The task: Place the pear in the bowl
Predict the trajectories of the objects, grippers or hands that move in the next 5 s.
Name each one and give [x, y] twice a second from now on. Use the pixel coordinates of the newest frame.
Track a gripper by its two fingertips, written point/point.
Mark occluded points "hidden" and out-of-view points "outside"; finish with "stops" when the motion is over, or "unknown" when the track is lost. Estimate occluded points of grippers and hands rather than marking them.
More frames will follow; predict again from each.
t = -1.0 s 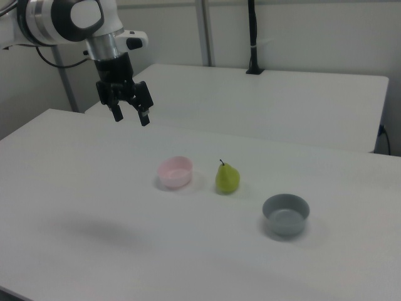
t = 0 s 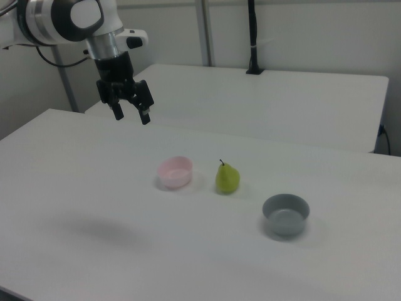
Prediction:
green pear: [227, 179] [227, 179] [227, 179] [227, 179] [227, 179] [228, 177] [230, 171] [232, 164] [231, 156] [212, 139] [196, 137]
gripper: [146, 123]/[122, 119] [154, 122]/[126, 119] [181, 127]/[154, 123] [218, 149]/[192, 145] [232, 161]/[207, 156] [241, 174]/[216, 169] [242, 179]/[219, 175] [241, 180]/[222, 176] [243, 159]/[224, 157] [231, 139]/[212, 137] [186, 131]/[167, 130]

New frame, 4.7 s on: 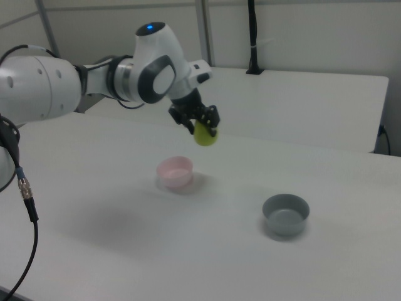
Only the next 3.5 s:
green pear: [205, 132] [190, 141] [175, 151] [171, 159] [174, 164] [176, 166] stops
gripper: [214, 135]/[195, 133] [174, 131]/[155, 130] [174, 153]/[156, 152] [180, 161]/[162, 160] [182, 160]/[160, 160] [184, 155]/[160, 154] [163, 130]/[138, 130] [135, 111]/[109, 108]

